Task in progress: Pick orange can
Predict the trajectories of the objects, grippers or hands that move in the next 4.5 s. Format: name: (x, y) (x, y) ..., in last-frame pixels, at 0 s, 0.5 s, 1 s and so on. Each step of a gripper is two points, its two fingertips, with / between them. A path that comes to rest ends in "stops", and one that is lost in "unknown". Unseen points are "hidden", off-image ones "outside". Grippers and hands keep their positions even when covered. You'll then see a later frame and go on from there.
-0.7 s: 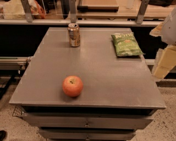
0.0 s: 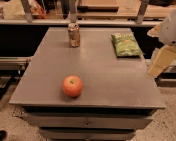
robot gripper: (149, 76)/(148, 34) (123, 62)/(131, 29) (106, 52)/(118, 26) (95, 47)/(109, 23) (88, 46)/(103, 23) (79, 43)/(95, 23) (69, 39)/(87, 22) (64, 39)/(80, 24) (64, 36)/(75, 26) (68, 32)/(75, 26)

